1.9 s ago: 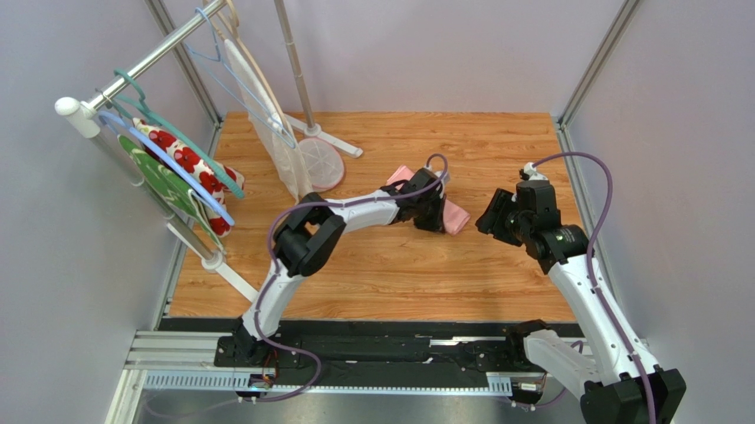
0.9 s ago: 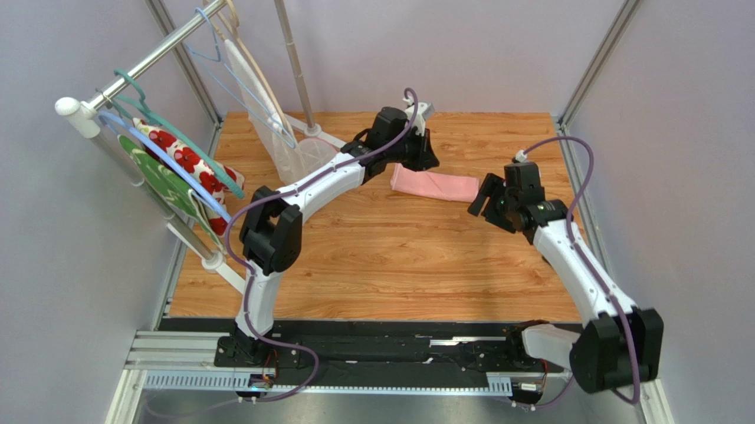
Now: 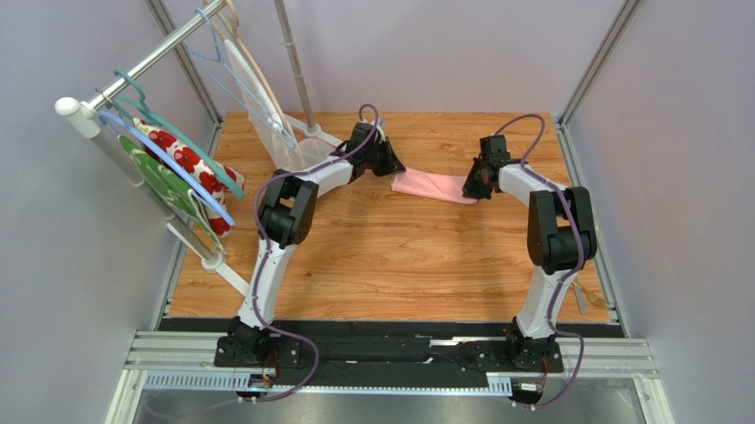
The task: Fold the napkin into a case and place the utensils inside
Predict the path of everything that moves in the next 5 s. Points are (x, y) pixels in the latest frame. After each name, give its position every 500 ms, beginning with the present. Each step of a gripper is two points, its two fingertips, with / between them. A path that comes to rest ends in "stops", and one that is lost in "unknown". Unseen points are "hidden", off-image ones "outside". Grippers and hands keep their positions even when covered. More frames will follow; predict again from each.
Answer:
gold fork with black handle: (584, 287) (584, 287) hidden (569, 276) (567, 275) (565, 274) (538, 226) (466, 190) (420, 189) (416, 201) (420, 211)
robot's left gripper: (406, 170)/(406, 170) (406, 174)/(407, 174) (432, 170)/(440, 170) (453, 213)/(460, 216) (457, 228)/(463, 232) (457, 232)/(462, 237) (453, 221)/(462, 227) (426, 193)/(434, 192) (429, 194)/(431, 191) (429, 203)/(429, 203) (429, 220)/(429, 220)
robot's right gripper: (466, 194)/(466, 194) (469, 184)/(488, 193) (530, 230)/(549, 261) (553, 258)/(561, 288) (553, 262)/(557, 279) (553, 269)/(553, 270) (543, 240)/(544, 241) (450, 200)/(451, 201) (417, 213)/(417, 212) (424, 195)/(448, 196) (419, 181)/(435, 182)

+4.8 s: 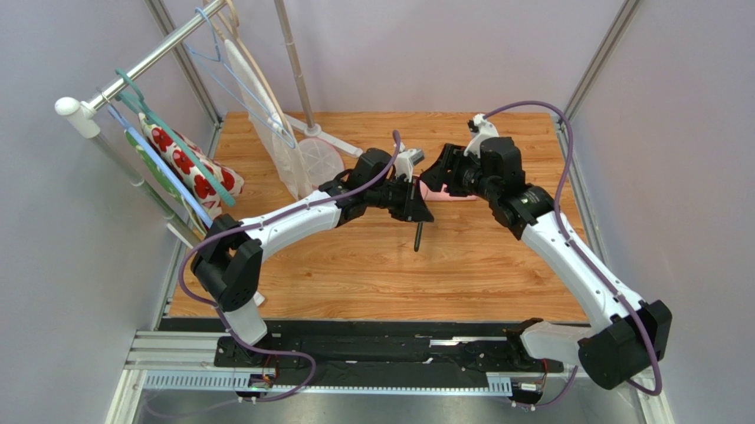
gold fork with black handle: (420, 212) (421, 210) (435, 219) (429, 213) (416, 216) (406, 230) (402, 231) (401, 230) (454, 194) (469, 175) (466, 175)
robot's left gripper: (432, 217)/(432, 217) (431, 217)/(431, 217) (419, 221)/(430, 221) (436, 234)/(436, 234) (407, 238)/(407, 238) (395, 250)/(395, 251) (391, 249)/(391, 249) (382, 236)/(392, 245) (407, 170)/(407, 170) (407, 171)/(407, 171) (398, 173)/(398, 173)
robot's right gripper: (421, 177)/(440, 178) (419, 186)/(425, 186) (438, 192)/(439, 192) (446, 185)/(447, 186) (442, 190)/(454, 189) (432, 202)/(434, 201) (428, 207)/(430, 206) (430, 209)/(430, 209) (488, 189)/(488, 189) (498, 172)/(498, 172) (491, 171)/(491, 171)

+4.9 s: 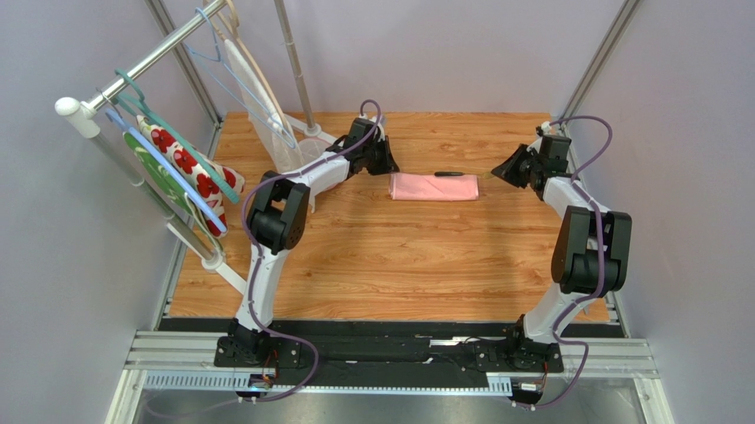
gold fork with black handle: (467, 174) (463, 179) (458, 182) (446, 181) (435, 179) (430, 179) (429, 178) (428, 177) (421, 176) (414, 175) (414, 176)
robot's left gripper: (399, 170)/(399, 170) (399, 174)/(399, 174) (399, 178)/(399, 178) (399, 178)/(399, 178) (400, 179)/(400, 179) (393, 171)/(394, 171) (380, 171)/(388, 170) (379, 175)/(385, 173) stops
robot's right gripper: (493, 171)/(493, 171) (490, 174)/(490, 174) (485, 178)/(485, 178) (469, 176)/(469, 176) (458, 174)/(458, 174) (457, 175)/(457, 175) (456, 174)/(457, 174) (456, 173)/(456, 173) (450, 170)/(450, 170) (439, 168)/(439, 168) (440, 172)/(441, 172)

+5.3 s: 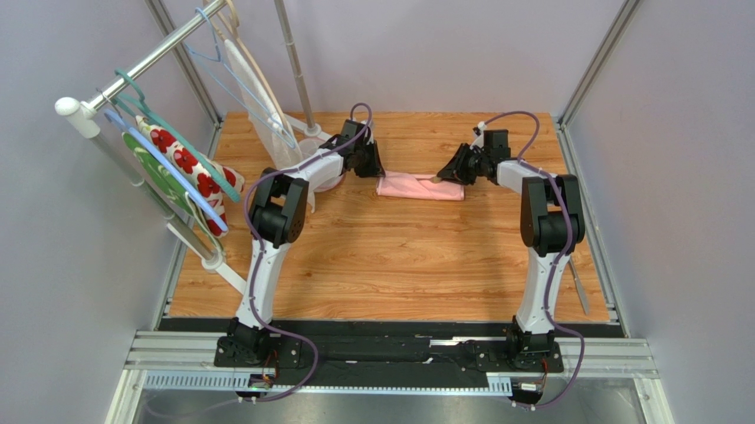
robot's left gripper: (383, 175)/(385, 175) (379, 175)/(385, 174) (382, 157)/(399, 155) (443, 233)/(456, 238) (449, 243)/(460, 249) (455, 244)/(466, 250) (458, 245)/(468, 250) stops
robot's right gripper: (439, 174)/(443, 177) (442, 170)/(453, 176) (505, 178)/(528, 189) (556, 255)/(574, 277) (570, 257)/(572, 283) (570, 263)/(568, 285) (572, 261)/(570, 278) (579, 244)/(577, 269) (575, 251)/(574, 276) (577, 247)/(577, 273) (584, 253)/(583, 279)

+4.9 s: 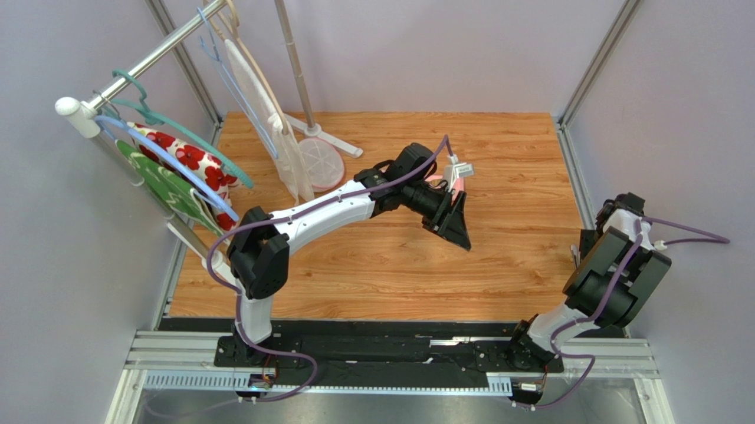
silver table knife: (582, 273) (584, 268) (577, 252) (569, 242) (498, 226) (472, 225) (469, 227) (468, 229) (462, 234) (450, 239) (438, 242)
robot's left gripper: (462, 244)/(470, 248) (463, 244)/(472, 247) (460, 245)/(468, 248) (461, 240)/(469, 243) (441, 216)/(451, 217) (436, 224)/(448, 222) (445, 233)/(459, 229) (458, 230)/(471, 226) (468, 239)/(468, 239) (453, 241)/(453, 241) (439, 254)/(439, 254)
robot's right gripper: (584, 252)/(582, 278) (581, 255)/(581, 280) (561, 251)/(563, 265) (558, 252)/(558, 252) (481, 229)/(481, 229) (465, 240)/(466, 240) (464, 237)/(464, 237) (463, 238)/(463, 239) (461, 238)/(476, 247) (473, 214)/(487, 221) (464, 219)/(473, 222)

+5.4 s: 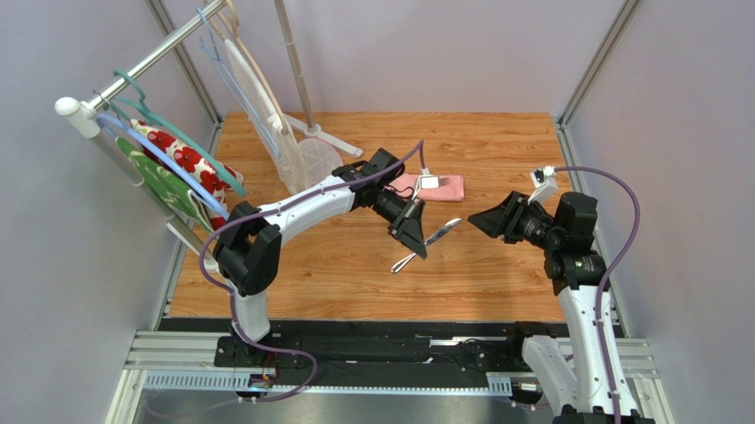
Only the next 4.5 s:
silver table knife: (427, 244) (424, 247) (423, 249) (424, 248) (429, 241) (449, 221) (474, 197) (472, 182) (466, 183) (460, 188)
robot's left gripper: (427, 257)/(427, 257) (424, 260)/(424, 260) (423, 261)/(423, 261) (424, 262)/(424, 262) (427, 255)/(428, 255) (403, 181)/(403, 181) (401, 172)/(401, 172) (393, 173)/(393, 173) (389, 178)/(389, 178) (387, 185)/(387, 185)
robot's right gripper: (469, 217)/(477, 219) (454, 222)/(458, 222) (448, 225)/(450, 226) (445, 224)/(446, 225) (451, 219)/(451, 219) (485, 203)/(485, 203) (503, 191)/(503, 191) (498, 177)/(498, 177) (494, 175)/(494, 175) (483, 183)/(483, 183)

